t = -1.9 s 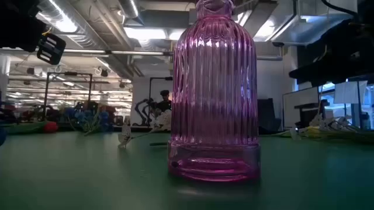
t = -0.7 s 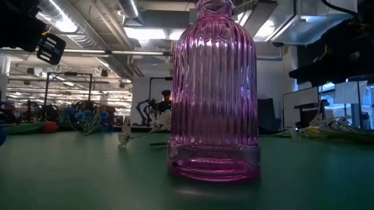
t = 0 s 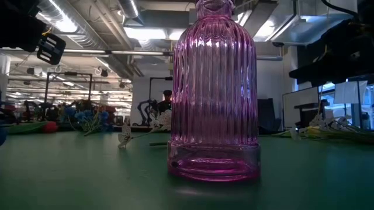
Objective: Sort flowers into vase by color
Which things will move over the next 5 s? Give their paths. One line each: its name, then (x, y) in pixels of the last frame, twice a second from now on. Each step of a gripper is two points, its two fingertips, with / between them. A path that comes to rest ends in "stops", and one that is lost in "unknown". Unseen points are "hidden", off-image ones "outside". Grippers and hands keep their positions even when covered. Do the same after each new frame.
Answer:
robot's right gripper: (285, 74)/(285, 74) (283, 74)/(283, 75) (282, 50)/(282, 51) (263, 54)/(263, 55) (278, 80)/(278, 80) (331, 121)/(347, 116) (330, 136)/(351, 131) (310, 125)/(311, 125) (217, 27)/(218, 27) (202, 17)/(202, 17) (198, 29)/(199, 29)

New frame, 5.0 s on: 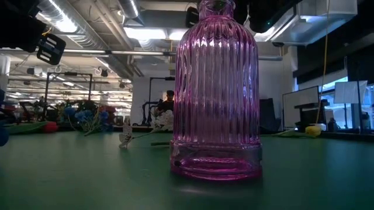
white flower sprig: (162, 128) (162, 128) (162, 128) (162, 128) (162, 128) (161, 129) (152, 107) (141, 13) (170, 9) (186, 11) (196, 12)
red tulip: (202, 138) (202, 138) (202, 138) (202, 138) (202, 138) (200, 138) (195, 138) stops
robot's right gripper: (198, 29)/(199, 29) (201, 22)/(203, 23) (194, 46)/(197, 46) (198, 48)/(207, 52) (212, 83)/(206, 80) (198, 132)/(191, 125) (184, 117)/(183, 117) outside (179, 11)/(179, 11) (199, 26)/(199, 26) (201, 33)/(201, 33)

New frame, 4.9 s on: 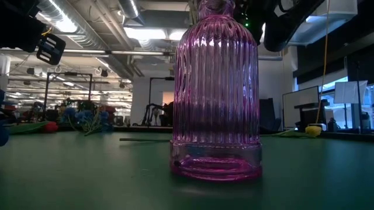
robot's right gripper: (201, 30)/(201, 30) (198, 49)/(199, 49) (200, 67)/(210, 69) (243, 76)/(258, 74) (266, 123)/(283, 124) (276, 125)/(291, 126) (283, 125)/(284, 125) (281, 108)/(283, 108) (284, 125)/(302, 130) (282, 122)/(295, 126) (285, 128)/(295, 130)

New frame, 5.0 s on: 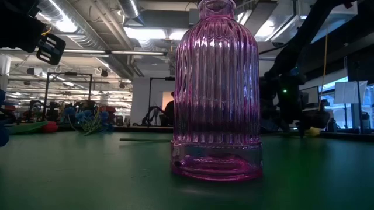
yellow tulip: (294, 133) (299, 127) (296, 134) (295, 137) (246, 61) (187, 8) (177, 13) (177, 23) (179, 41) (180, 55) (180, 58)
red tulip: (193, 138) (198, 136) (206, 138) stops
robot's right gripper: (285, 128)/(295, 130) (292, 117)/(294, 117) (274, 130)/(277, 129) (258, 132)/(264, 131) (211, 88)/(211, 88) outside outside (169, 6)/(169, 6) (170, 27)/(170, 27) (175, 50)/(180, 50) (170, 33)/(182, 35)

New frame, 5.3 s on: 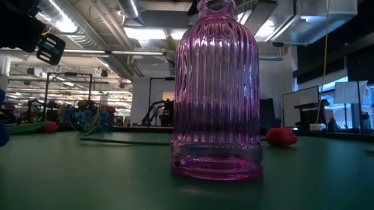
yellow tulip: (371, 152) (371, 152) (371, 152) (369, 153) (347, 141) (288, 86) hidden hidden hidden hidden hidden
robot's right gripper: outside/(190, 12) outside outside outside outside (251, 71)/(251, 70) (196, 100)/(195, 99) (195, 111)/(183, 103) (188, 118)/(200, 119) (186, 134)/(195, 135) (146, 46)/(147, 47)

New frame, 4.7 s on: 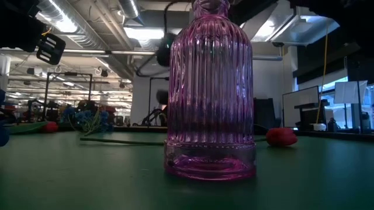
yellow tulip: hidden hidden (162, 12) (171, 17) (172, 29) (177, 29) (182, 29) (187, 31) (190, 39) (193, 46) (193, 46)
robot's right gripper: (185, 126)/(186, 126) outside outside (165, 6)/(165, 6) (166, 22)/(166, 22) outside (184, 18)/(184, 18) (182, 27)/(183, 28) (185, 41)/(189, 40) (182, 14)/(195, 9) outside

